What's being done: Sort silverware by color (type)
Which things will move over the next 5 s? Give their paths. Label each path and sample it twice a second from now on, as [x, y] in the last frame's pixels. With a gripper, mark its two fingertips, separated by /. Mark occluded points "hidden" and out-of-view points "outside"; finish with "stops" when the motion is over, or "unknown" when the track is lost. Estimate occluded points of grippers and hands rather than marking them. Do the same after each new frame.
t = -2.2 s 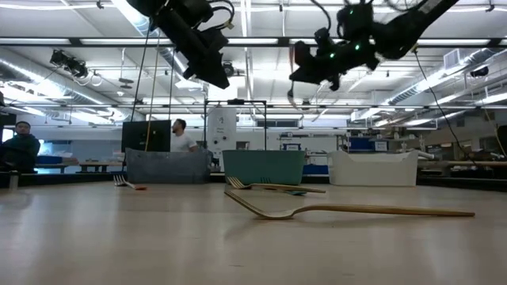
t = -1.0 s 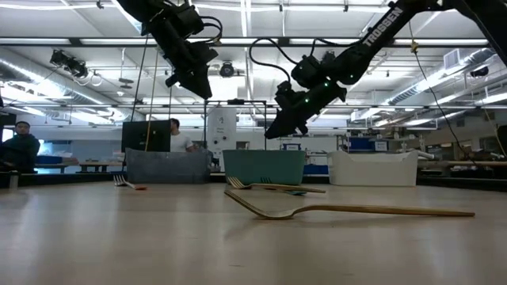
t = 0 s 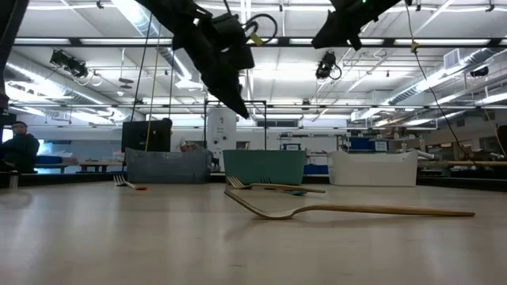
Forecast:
gold fork: [273, 187] [274, 187] [275, 187] [276, 176] [277, 159] [269, 107] [286, 58] [292, 40] [291, 41] [298, 50] [316, 70]
robot's left gripper: [248, 117]/[247, 116] [265, 154]/[262, 154] [265, 177]/[261, 178] [260, 196]/[255, 198] [250, 185]/[249, 185] [265, 110]/[266, 110] [293, 42]/[293, 41] stops
robot's right gripper: [312, 43]/[315, 47] [315, 64]/[317, 68] [315, 65]/[318, 69] [315, 66]/[318, 69] [316, 64]/[318, 67] [329, 16]/[328, 22] [311, 17]/[312, 24] [291, 25]/[293, 31] [296, 32]/[298, 38] [294, 33]/[297, 38] [295, 31]/[295, 32]

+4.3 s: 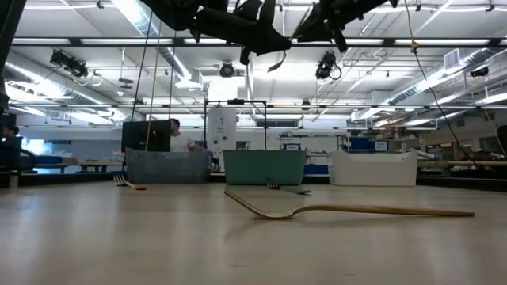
gold fork: [291, 42] [309, 62] [327, 82] [345, 101] [369, 136] hidden hidden hidden hidden hidden hidden
robot's left gripper: [291, 45]/[292, 44] [292, 44]/[293, 44] [291, 48]/[292, 47] [269, 78]/[272, 75] [244, 109]/[248, 106] [226, 121]/[229, 119] [194, 128]/[196, 126] [217, 122]/[217, 120] [176, 118]/[179, 114] [127, 120]/[134, 119] outside/[12, 133]
robot's right gripper: [295, 34]/[298, 40] [294, 29]/[297, 35] [296, 34]/[297, 36] [337, 81]/[338, 82] [359, 127]/[360, 127] [360, 136]/[361, 135] [363, 122]/[365, 121] [377, 92]/[382, 93] [396, 82]/[400, 84] [408, 76]/[408, 78] [412, 69]/[411, 72]

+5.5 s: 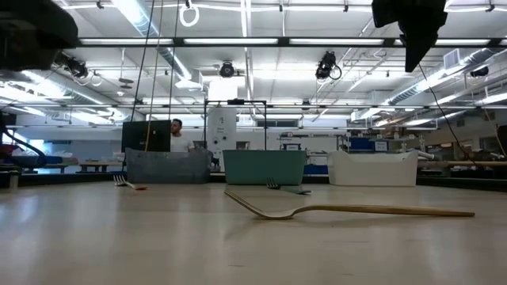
silver fork with blue handle: hidden hidden hidden [16, 153] [63, 142] [123, 129] [170, 118] hidden hidden hidden hidden
robot's left gripper: outside outside outside outside [151, 84]/[151, 84] [183, 106]/[184, 106] [178, 120]/[178, 121] [179, 133]/[180, 133] [178, 134]/[181, 134] [206, 118]/[209, 115] [212, 96]/[215, 91]
robot's right gripper: [409, 69]/[410, 72] [409, 69]/[410, 72] [405, 69]/[405, 72] [405, 69]/[405, 72] [378, 61]/[378, 65] [354, 54]/[355, 58] [346, 57]/[348, 60] [349, 60]/[353, 63] [354, 58]/[357, 62] [417, 18]/[414, 28] outside

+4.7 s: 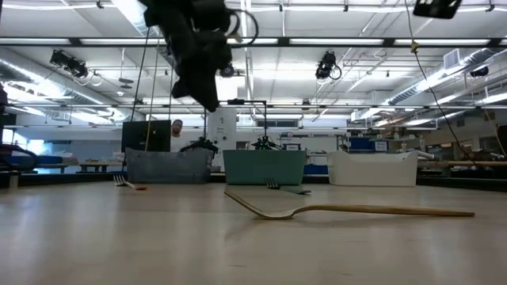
silver fork with blue handle: hidden hidden hidden hidden hidden hidden hidden hidden [388, 81] [318, 46] [303, 62]
robot's left gripper: [213, 111]/[216, 107] [207, 90]/[211, 85] [205, 85]/[210, 78] [206, 85]/[211, 79] [207, 86]/[212, 80] [207, 86]/[212, 80] [207, 86]/[212, 80] [221, 92]/[227, 87] [270, 66]/[274, 60] [277, 44]/[281, 38] [279, 50]/[282, 45]
robot's right gripper: outside/[453, 3] outside outside outside outside outside outside outside [362, 68]/[362, 68] [315, 45]/[316, 45] [303, 62]/[304, 62]

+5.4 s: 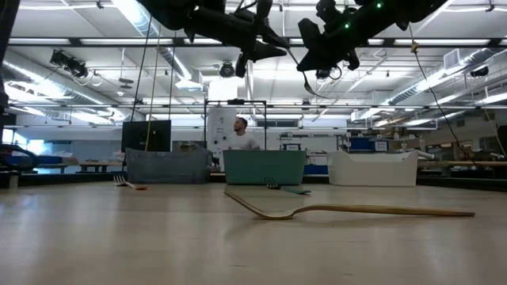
silver fork with blue handle: [301, 68] [299, 70] [280, 79] [207, 101] hidden hidden hidden hidden hidden hidden hidden
robot's left gripper: [286, 52]/[289, 47] [285, 55]/[286, 52] [281, 56]/[281, 55] [200, 94]/[200, 94] [187, 125]/[188, 125] [188, 133]/[189, 134] [160, 126]/[163, 125] [111, 126]/[112, 125] outside outside outside
robot's right gripper: [300, 69]/[300, 69] [299, 72]/[299, 72] [295, 71]/[298, 73] [303, 59]/[308, 61] [305, 62]/[310, 64] [309, 64]/[313, 66] [312, 80]/[317, 82] [327, 90]/[329, 93] [364, 101]/[364, 105] [373, 95]/[371, 99] [376, 93]/[374, 98]

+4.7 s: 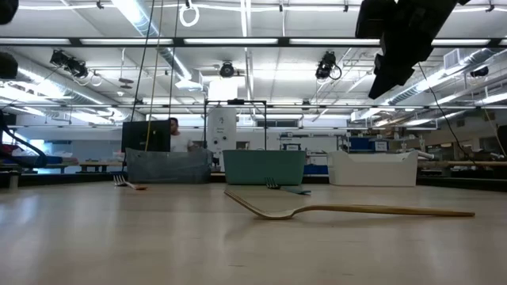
silver fork with red handle: hidden hidden hidden hidden [102, 104] [274, 75] [276, 56] [273, 61] [275, 78] [277, 111] [273, 131]
robot's left gripper: outside outside outside outside [109, 118]/[109, 118] [274, 78]/[274, 78] [278, 54]/[278, 54] [273, 60]/[273, 60] [257, 73]/[259, 72] [245, 80]/[248, 77] [242, 89]/[244, 87]
robot's right gripper: [375, 93]/[373, 98] [377, 93]/[375, 98] [381, 93]/[379, 98] [384, 92]/[381, 97] [374, 86]/[372, 91] [307, 54]/[309, 59] [283, 46]/[286, 50] [263, 51]/[266, 54] [277, 74]/[277, 74] [273, 105]/[273, 105] [266, 132]/[268, 132]

